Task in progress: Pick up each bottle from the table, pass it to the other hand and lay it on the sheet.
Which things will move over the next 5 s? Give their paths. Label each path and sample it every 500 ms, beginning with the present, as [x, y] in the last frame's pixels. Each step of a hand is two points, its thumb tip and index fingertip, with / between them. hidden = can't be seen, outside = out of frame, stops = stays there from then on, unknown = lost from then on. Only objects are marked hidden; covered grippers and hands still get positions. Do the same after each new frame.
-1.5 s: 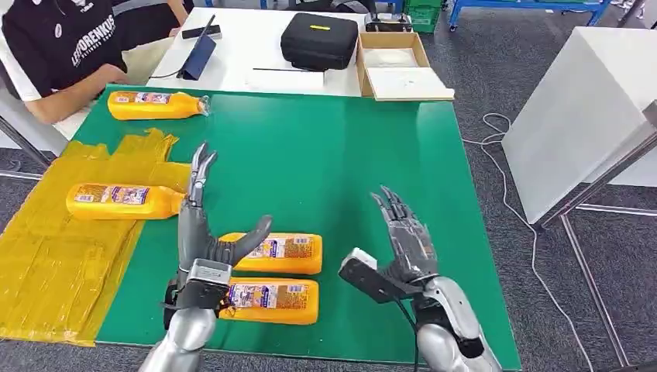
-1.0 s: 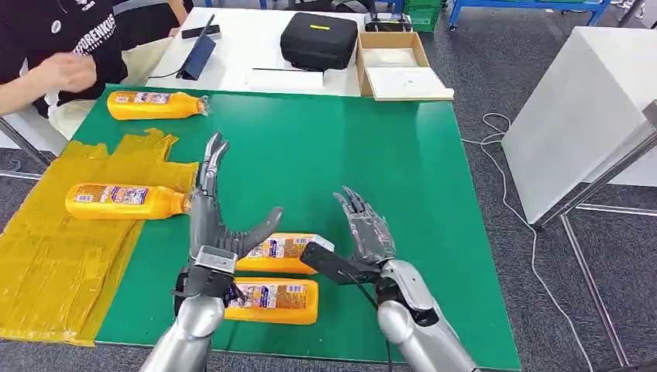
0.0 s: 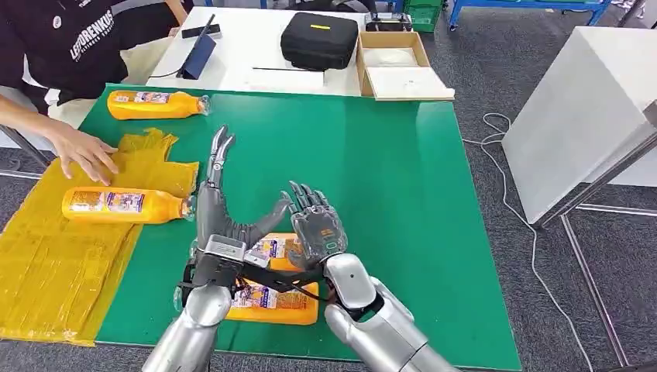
orange juice bottle: [125, 206] [128, 194] [131, 183] [148, 146] [157, 125] stops
left robot hand: [286, 198]/[226, 126] [285, 199]/[224, 126] [285, 199]/[223, 126] [284, 200]/[225, 129] [283, 203]/[226, 133] [283, 203]/[225, 134] [284, 204]/[225, 135] [284, 207]/[227, 137] [284, 209]/[227, 141] [285, 213]/[230, 145] [287, 217]/[232, 150]
right robot hand: [279, 262]/[283, 192] [276, 266]/[282, 198] [273, 270]/[281, 203] [285, 270]/[300, 213] [293, 264]/[309, 205] [283, 266]/[293, 201] [276, 269]/[281, 202] [277, 269]/[281, 206] [278, 267]/[280, 208] [281, 267]/[285, 213] [285, 267]/[291, 218]
human hand: [117, 150]/[118, 172] [114, 131]/[116, 153] [111, 112]/[113, 134] [106, 59]/[112, 73] outside outside outside outside outside outside outside

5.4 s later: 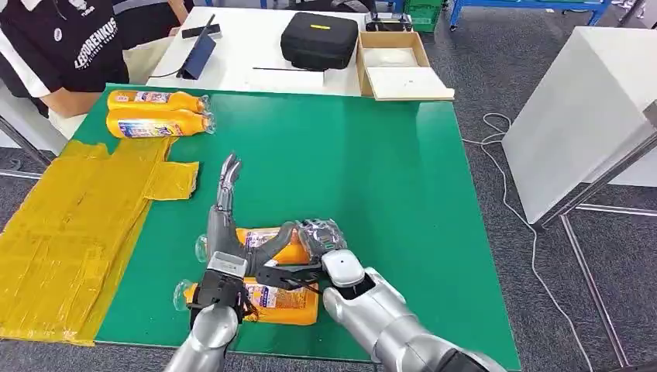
orange juice bottle: [261, 246] [265, 243] [289, 208] [313, 173] [340, 169] [359, 168] [301, 179] [289, 176] [289, 171] [291, 173] [294, 178]
left robot hand: [291, 223]/[234, 154] [293, 228]/[234, 156] [292, 228]/[233, 157] [291, 228]/[231, 158] [300, 231]/[248, 163] [307, 232]/[265, 165] [327, 247]/[292, 183] [331, 237]/[299, 175] [332, 221]/[300, 159] [333, 213]/[311, 154] [332, 208]/[315, 147]
right robot hand: [289, 267]/[297, 223] [294, 265]/[303, 222] [314, 244]/[331, 201] [334, 223]/[359, 181] [351, 223]/[382, 182] [360, 220]/[398, 182] [320, 228]/[347, 183] [312, 226]/[337, 179] [311, 222]/[337, 174] [310, 224]/[335, 177] [309, 226]/[334, 181]

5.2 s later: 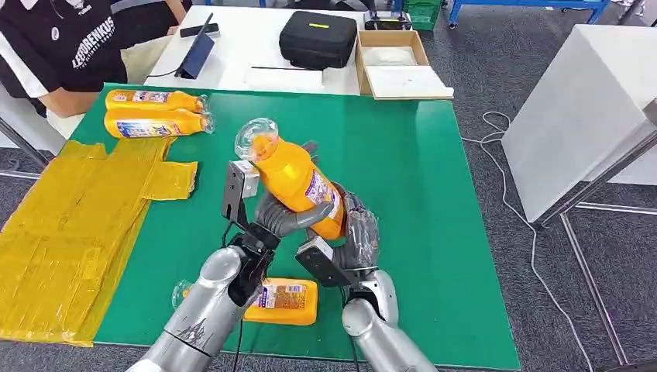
orange juice bottle: [295, 181] [297, 183] [300, 183] [303, 181] [242, 146] [152, 144] [154, 162] [149, 177] [135, 186] [120, 194] [119, 194]
left robot hand: [332, 206]/[314, 143] [334, 206]/[316, 144] [335, 199]/[326, 161] [335, 197]/[327, 160] [284, 159]/[263, 115] [198, 148]/[139, 123] [177, 179]/[156, 138] [158, 204]/[158, 153] [141, 219]/[138, 169] [125, 235]/[117, 184] [167, 210]/[162, 163]
right robot hand: [308, 228]/[334, 184] [309, 229]/[336, 186] [312, 229]/[338, 186] [314, 228]/[340, 184] [310, 270]/[348, 200] [340, 302]/[390, 227] [369, 306]/[428, 235] [385, 309]/[446, 239] [380, 310]/[435, 239] [376, 311]/[424, 238] [353, 295]/[393, 222]

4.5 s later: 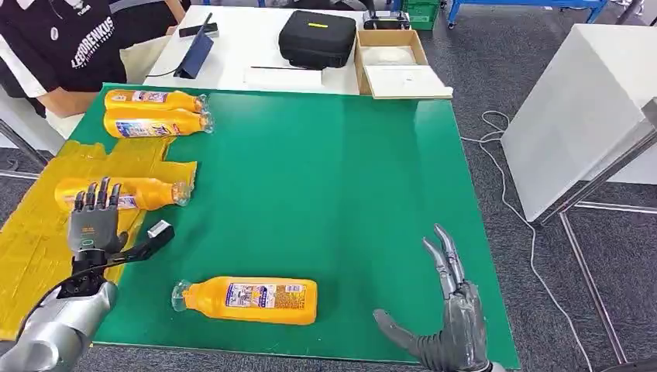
orange juice bottle: [120, 194] [119, 194] [119, 194] [119, 194] [119, 194] [123, 191] [133, 182] [140, 158] [140, 137] stops
left robot hand: [125, 235]/[117, 184] [167, 210]/[162, 163] [224, 194]/[208, 144] [269, 187]/[227, 130] [248, 170]/[194, 114] [229, 156]/[170, 101] [231, 154]/[170, 98] [236, 154]/[177, 99] [240, 155]/[181, 101] [243, 157]/[184, 104] [244, 159]/[186, 107]
right robot hand: [376, 311]/[424, 238] [353, 295]/[393, 222] [313, 293]/[338, 216] [259, 314]/[265, 231] [248, 321]/[244, 244] [254, 321]/[244, 252] [259, 330]/[243, 265] [271, 326]/[258, 261] [272, 317]/[263, 253] [267, 315]/[257, 255] [261, 313]/[250, 259]
human hand: outside outside outside outside [110, 86]/[111, 99] [101, 127]/[101, 139] [114, 138]/[116, 150] [110, 131]/[112, 145] [107, 114]/[111, 132] [123, 83]/[129, 96] [143, 47]/[151, 57]

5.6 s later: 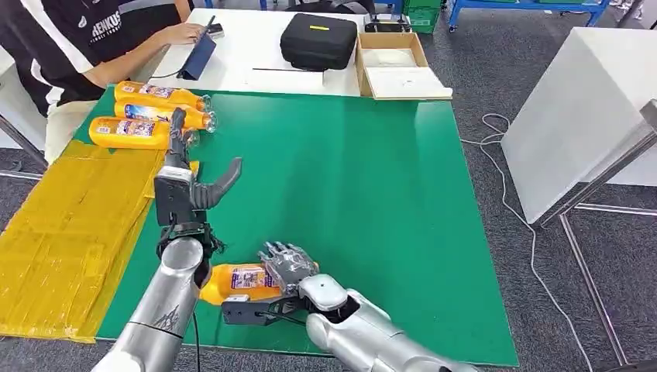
orange juice bottle: [254, 284] [255, 277] [299, 248] [344, 218] [385, 203] [412, 191] [386, 184] [362, 181] [335, 187] stops
left robot hand: [239, 158]/[181, 109] [238, 159]/[180, 110] [229, 163]/[168, 115] [220, 166]/[156, 120] [218, 171]/[156, 126] [260, 196]/[223, 146] [324, 257]/[316, 184] [340, 270]/[338, 194] [340, 257]/[334, 185] [355, 228]/[334, 161] [359, 223]/[344, 156]
right robot hand: [266, 305]/[259, 253] [267, 301]/[262, 256] [306, 278]/[314, 236] [346, 254]/[367, 216] [379, 241]/[410, 207] [394, 227]/[438, 196] [367, 220]/[415, 187] [350, 218]/[393, 178] [334, 224]/[369, 180] [330, 225]/[362, 181] [330, 225]/[363, 181]
human hand: [195, 28]/[204, 31] [194, 27]/[204, 30] [191, 26]/[201, 30] [187, 25]/[197, 31] [186, 24]/[196, 30] [185, 23]/[195, 28] [184, 23]/[193, 27] [183, 23]/[192, 28] [184, 22]/[193, 27] [183, 22]/[192, 27] [178, 22]/[189, 29]

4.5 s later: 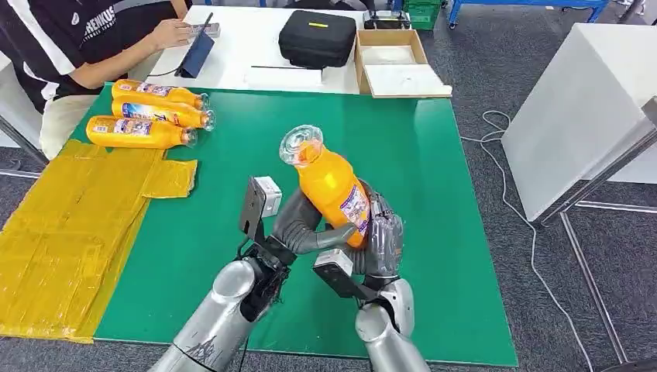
orange juice bottle: [330, 187] [332, 187] [332, 184] [331, 182] [328, 182] [320, 183] stops
left robot hand: [355, 228]/[334, 161] [359, 223]/[344, 156] [359, 218]/[346, 152] [358, 216]/[345, 151] [358, 215]/[343, 150] [354, 210]/[338, 147] [354, 206]/[336, 146] [352, 203]/[337, 152] [351, 201]/[337, 157] [350, 197]/[337, 158] [350, 192]/[337, 153]
right robot hand: [330, 225]/[362, 181] [330, 225]/[363, 181] [328, 223]/[362, 179] [326, 221]/[361, 178] [325, 221]/[359, 178] [321, 228]/[353, 179] [321, 231]/[349, 178] [320, 231]/[349, 178] [320, 231]/[349, 179] [318, 237]/[353, 184] [315, 251]/[361, 195]

